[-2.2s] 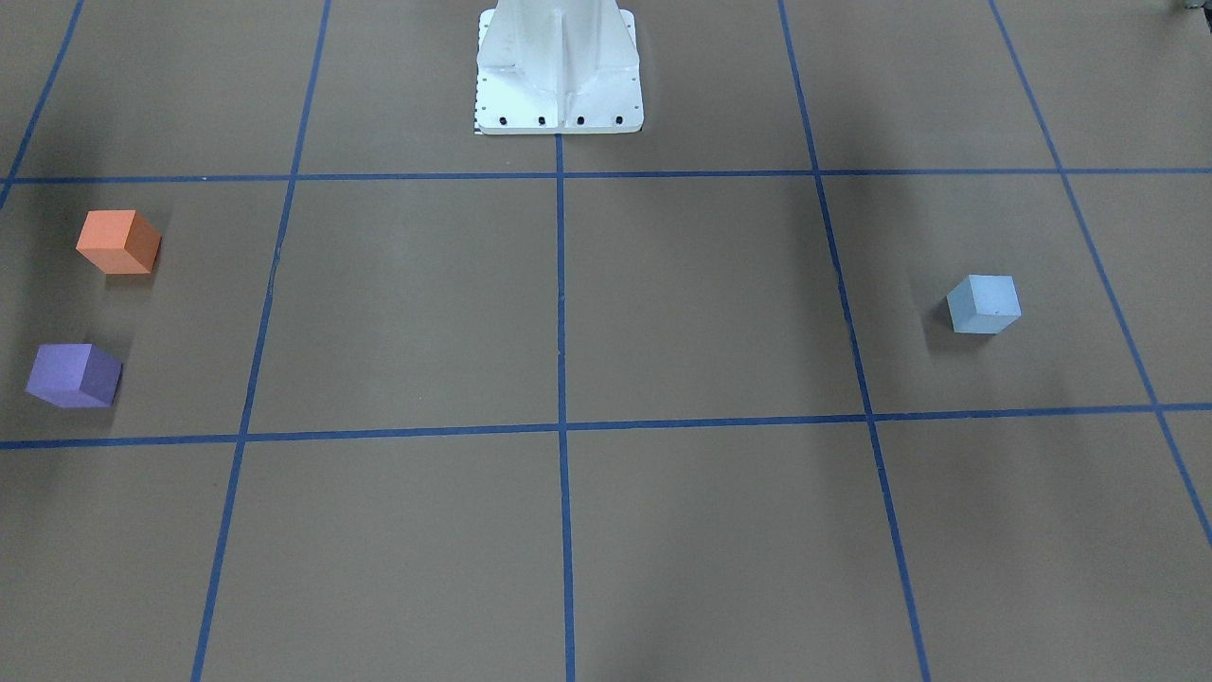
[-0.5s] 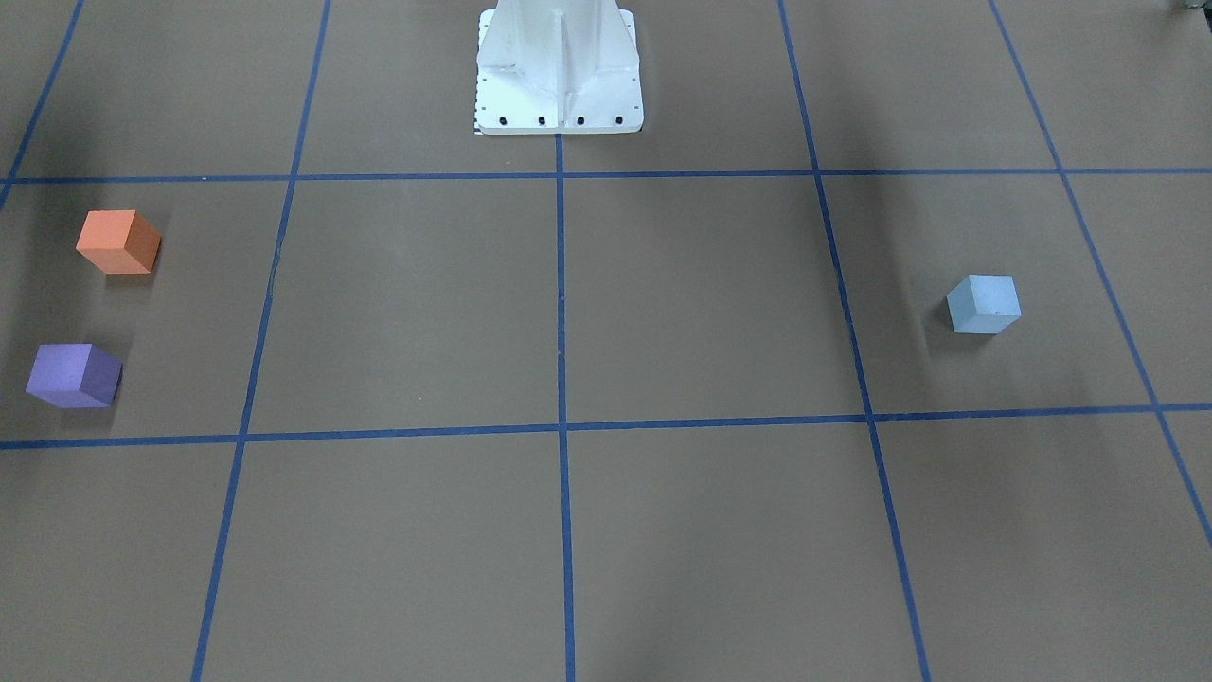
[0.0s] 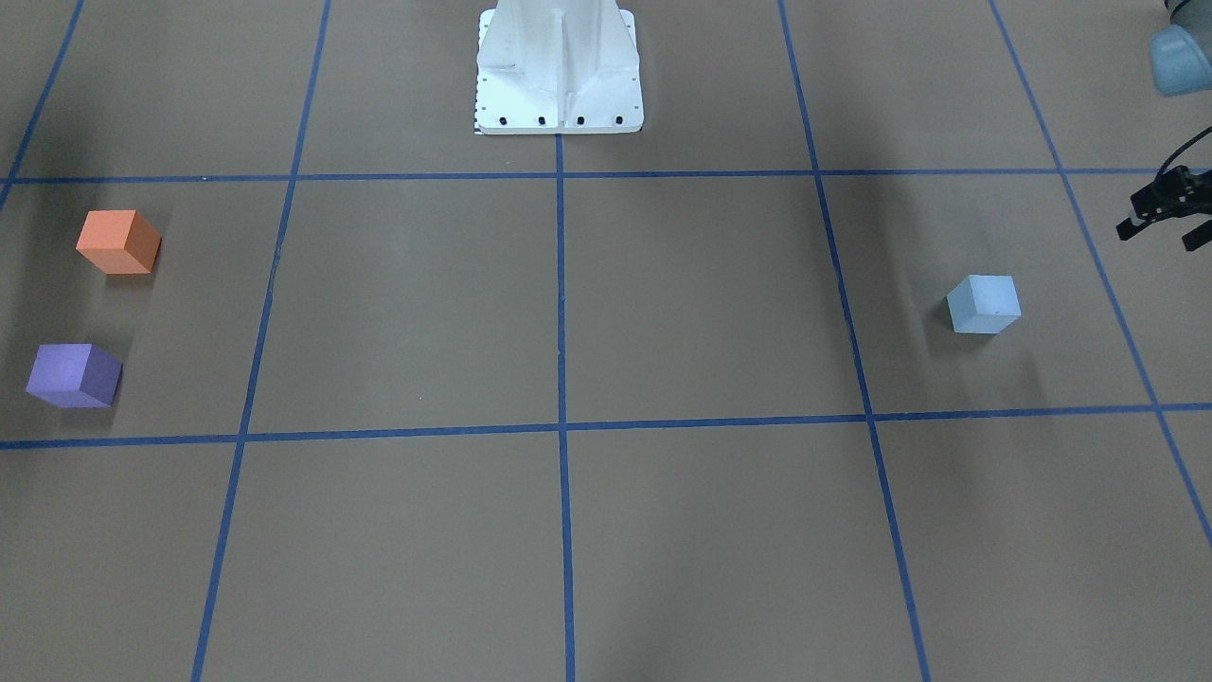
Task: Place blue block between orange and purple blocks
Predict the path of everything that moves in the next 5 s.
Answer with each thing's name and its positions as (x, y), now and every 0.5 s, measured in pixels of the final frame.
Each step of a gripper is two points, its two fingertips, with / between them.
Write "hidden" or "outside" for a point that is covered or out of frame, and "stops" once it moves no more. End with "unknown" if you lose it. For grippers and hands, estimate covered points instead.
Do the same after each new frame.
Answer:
light blue block: (983, 303) (983, 303) (983, 303) (970, 301) (953, 298) (929, 295) (717, 297) (491, 301) (427, 294) (391, 285) (390, 281)
robot's left gripper: (1187, 242)/(1126, 232) (1080, 265)/(1022, 254) (1025, 285)/(965, 277) (1009, 308)/(949, 301) (997, 308)/(941, 302) (935, 297)/(897, 294) (701, 280)/(662, 276) (501, 300)/(456, 298) (421, 291)/(376, 290) (413, 289)/(366, 288) (418, 283)/(369, 281)

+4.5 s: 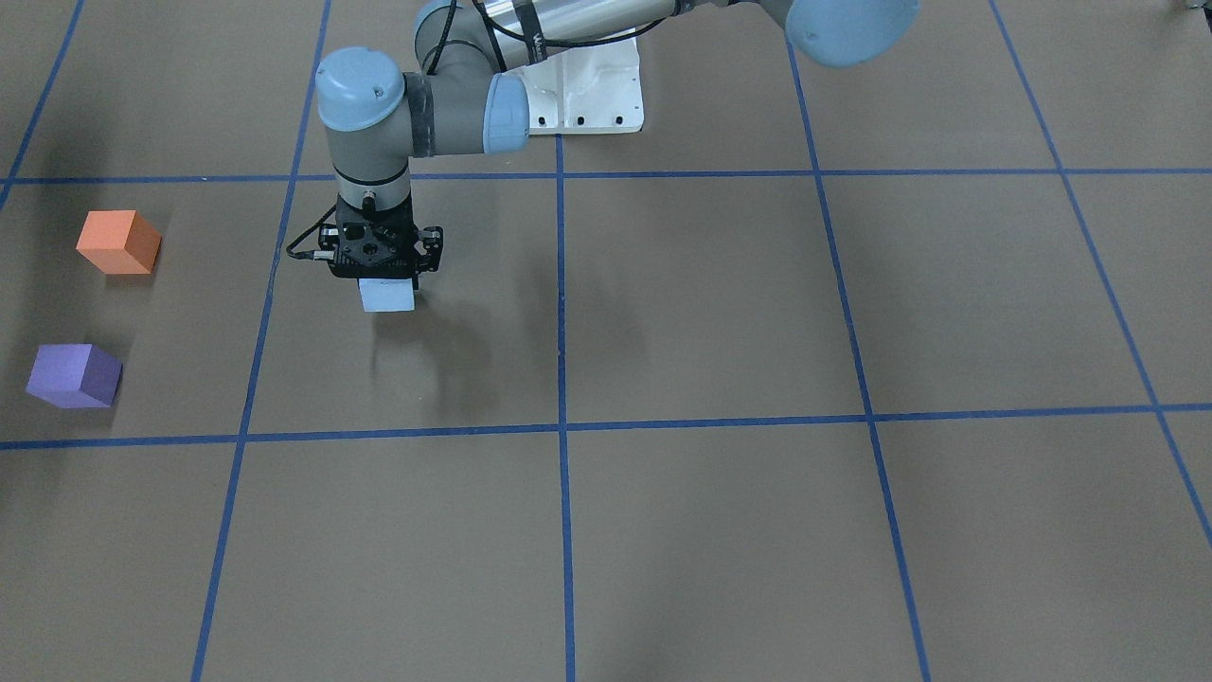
light blue block: (388, 284) (390, 281) (390, 280) (390, 280) (390, 280) (390, 280) (390, 280) (351, 279) (293, 277) (235, 275) (142, 281)
robot's left gripper: (413, 288)/(367, 288) (418, 283)/(369, 281) (424, 268)/(357, 266) (549, 250)/(475, 246) (767, 261)/(694, 253) (809, 265)/(735, 258) (810, 266)/(736, 258) (810, 266)/(736, 258) (809, 265)/(736, 258) (806, 263)/(733, 257) (801, 259)/(728, 255)
robot's right gripper: outside outside outside outside (259, 275)/(190, 283) (408, 284)/(344, 292) (423, 282)/(361, 290) (424, 283)/(363, 290) (421, 284)/(372, 290) (293, 279)/(248, 282) (124, 276)/(76, 277)

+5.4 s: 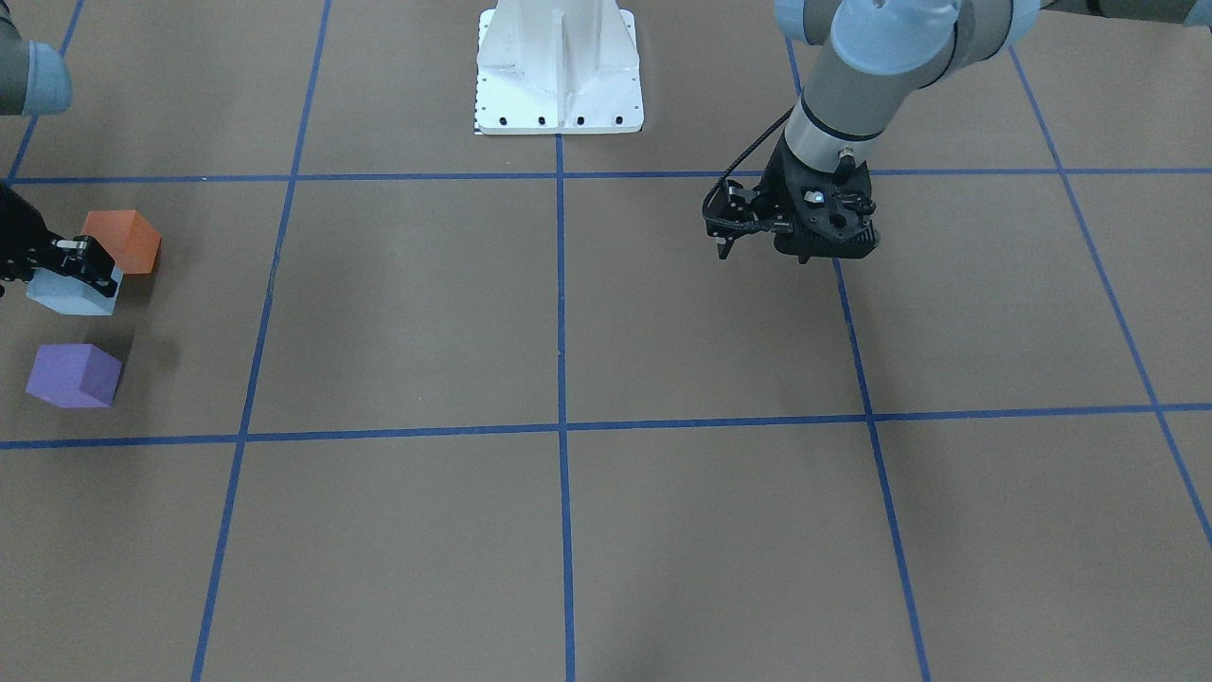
light blue block: (74, 286) (84, 294) (94, 301) stops
robot's left gripper: (799, 258)/(726, 254) (799, 258)/(726, 254) (799, 258)/(726, 254) (799, 258)/(726, 254) (798, 258)/(725, 253) (795, 257)/(723, 253) (800, 254)/(728, 250) (1007, 241)/(929, 231) outside/(1183, 222) outside outside
robot's right gripper: (109, 288)/(62, 288) (112, 300)/(67, 299) (126, 303)/(81, 303) (132, 310)/(87, 310) (135, 312)/(77, 313) (109, 277)/(40, 279) outside outside outside outside outside

